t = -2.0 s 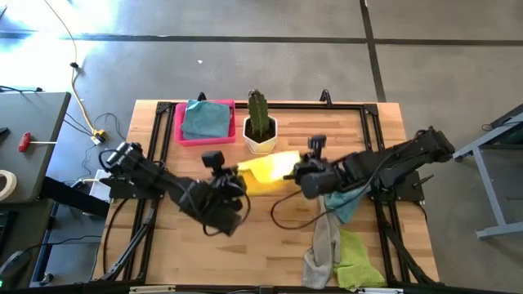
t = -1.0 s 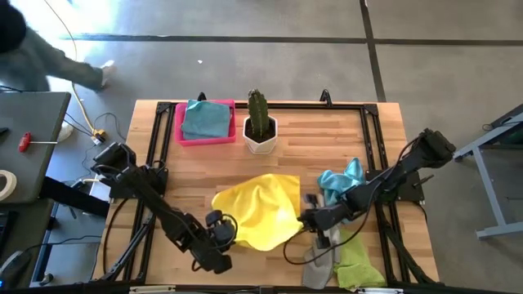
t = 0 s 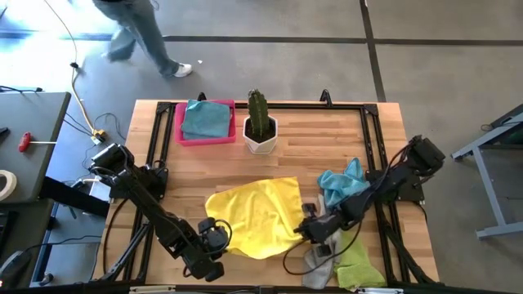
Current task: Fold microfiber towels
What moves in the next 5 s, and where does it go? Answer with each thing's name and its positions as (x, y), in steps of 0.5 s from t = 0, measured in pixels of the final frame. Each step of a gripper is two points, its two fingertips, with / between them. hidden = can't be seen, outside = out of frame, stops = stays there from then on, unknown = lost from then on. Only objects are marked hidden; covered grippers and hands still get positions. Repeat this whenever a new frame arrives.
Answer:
yellow microfiber towel: (256, 217) (255, 218) (255, 219) (253, 218) (252, 211) (253, 205) (255, 203) (255, 201) stops
robot's left gripper: (227, 251)/(227, 251) (226, 250)/(226, 250) (223, 254)/(223, 254) (218, 251)/(218, 251) (213, 221)/(213, 221) (211, 204)/(211, 204) (208, 196)/(208, 196) (206, 195)/(206, 195) (195, 185)/(200, 191) (214, 202)/(215, 208) (209, 207)/(209, 211)
robot's right gripper: (301, 239)/(300, 234) (304, 241)/(303, 236) (307, 243)/(307, 243) (302, 230)/(302, 230) (289, 194)/(289, 194) (287, 182)/(287, 182) (286, 180)/(286, 180) (285, 179)/(285, 178) (295, 179)/(294, 171) (298, 192)/(299, 185) (304, 189)/(305, 182)

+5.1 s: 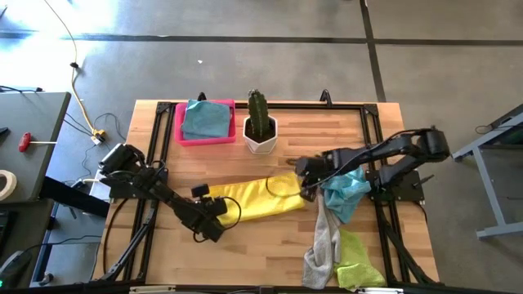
yellow microfiber towel: (254, 198) (251, 201) (251, 201) (251, 201) (257, 201) (269, 199) (261, 204) (251, 209) stops
robot's left gripper: (208, 209)/(209, 213) (209, 217)/(210, 219) (210, 217)/(211, 218) (211, 217)/(211, 218) (217, 225)/(217, 227) (216, 239)/(217, 241) (209, 232)/(209, 234) (195, 233)/(195, 235) (192, 235)/(192, 237) (193, 234)/(193, 236) (196, 233)/(196, 235)
robot's right gripper: (301, 188)/(304, 182) (294, 192)/(299, 186) (287, 195)/(292, 189) (289, 196)/(292, 194) (295, 195)/(295, 195) (310, 183)/(310, 183) (280, 193)/(280, 193) (244, 208)/(244, 208) (235, 214)/(238, 210) (254, 204)/(256, 195) (258, 216)/(260, 208)

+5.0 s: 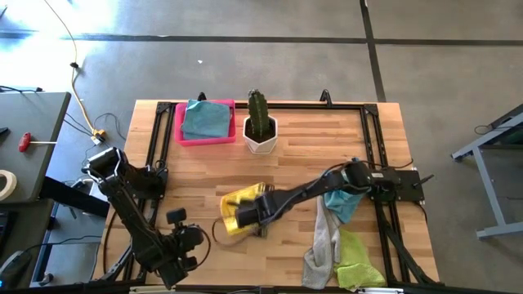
yellow microfiber towel: (248, 209) (248, 209) (248, 209) (248, 209) (248, 209) (249, 209) (251, 208) (252, 207) (254, 206) (255, 204) (246, 179)
robot's left gripper: (196, 233)/(196, 235) (207, 221)/(208, 223) (207, 214)/(208, 216) (229, 212)/(229, 212) (229, 212)/(231, 214) (232, 216)/(237, 220) (218, 219)/(230, 220) (227, 214)/(240, 214) (233, 207)/(240, 208) (237, 205)/(237, 205) (228, 168)/(228, 168)
robot's right gripper: (258, 216)/(260, 208) (273, 209)/(273, 201) (295, 192)/(297, 184) (313, 180)/(314, 174) (318, 175)/(320, 169) stops

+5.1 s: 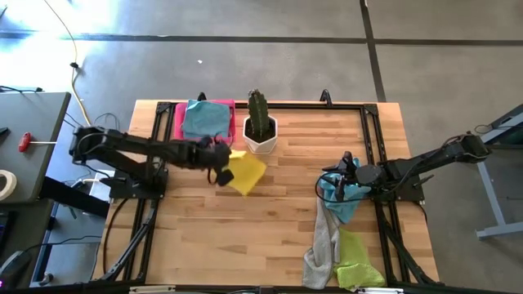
yellow microfiber towel: (244, 172) (232, 154) (221, 136) (211, 122) (209, 121) (206, 120) (204, 120) (202, 120) stops
robot's left gripper: (227, 160)/(227, 160) (222, 128)/(222, 128) (210, 108)/(210, 108) (194, 111)/(194, 111) (194, 104)/(194, 104) (191, 110)/(192, 110) (185, 124)/(185, 124) (185, 121)/(189, 120) (196, 105)/(205, 105) (227, 142)/(235, 146) (250, 191)/(253, 200)

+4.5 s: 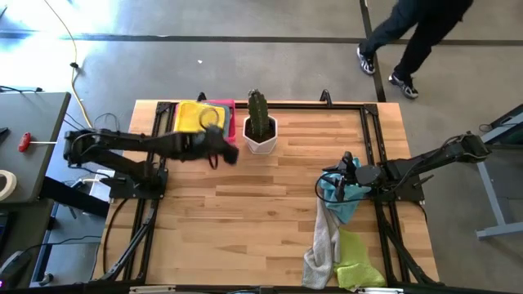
gray microfiber towel: (322, 244) (322, 244) (322, 244) (322, 244) (322, 244) (322, 244) (322, 244) (309, 243) (292, 239) (281, 234) (281, 234)
robot's left gripper: (227, 142)/(235, 146) (250, 191)/(253, 200) (252, 235)/(249, 247) (250, 241)/(247, 252) (250, 240)/(247, 252) (250, 240)/(247, 251) (250, 240)/(247, 251) (250, 240)/(247, 251) (248, 243)/(245, 255) stops
robot's right gripper: (320, 177)/(322, 170) (320, 177)/(322, 170) (320, 176)/(322, 170) (317, 178)/(318, 176) (317, 177)/(317, 176) (311, 207)/(308, 201) (322, 249)/(321, 241) (325, 249)/(326, 241) (273, 228)/(273, 220) (300, 239)/(303, 232) (301, 243)/(306, 235)

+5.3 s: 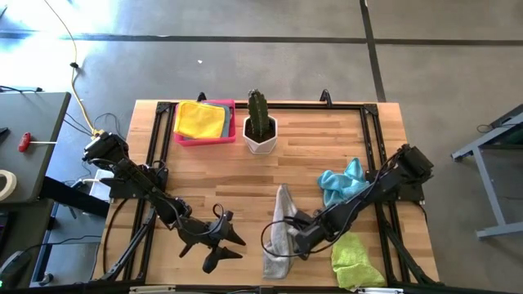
gray microfiber towel: (281, 234) (281, 234) (285, 234) (283, 240) (271, 209) (263, 192) stops
robot's left gripper: (245, 246)/(243, 258) (245, 246)/(243, 258) (253, 232)/(251, 245) (266, 214)/(263, 227) (266, 227)/(261, 241) (255, 218)/(254, 230) (251, 213)/(251, 225) (258, 217)/(258, 228) (271, 212)/(270, 222) (270, 207)/(270, 214) (264, 220)/(264, 220)
robot's right gripper: (298, 243)/(303, 235) (298, 244)/(299, 242) (298, 230)/(298, 230) (293, 239)/(293, 239) (281, 188)/(281, 188) (278, 193)/(278, 193) (275, 173)/(275, 173) (280, 192)/(280, 192) (280, 194)/(280, 194) (276, 195)/(276, 195) (283, 202)/(283, 202)

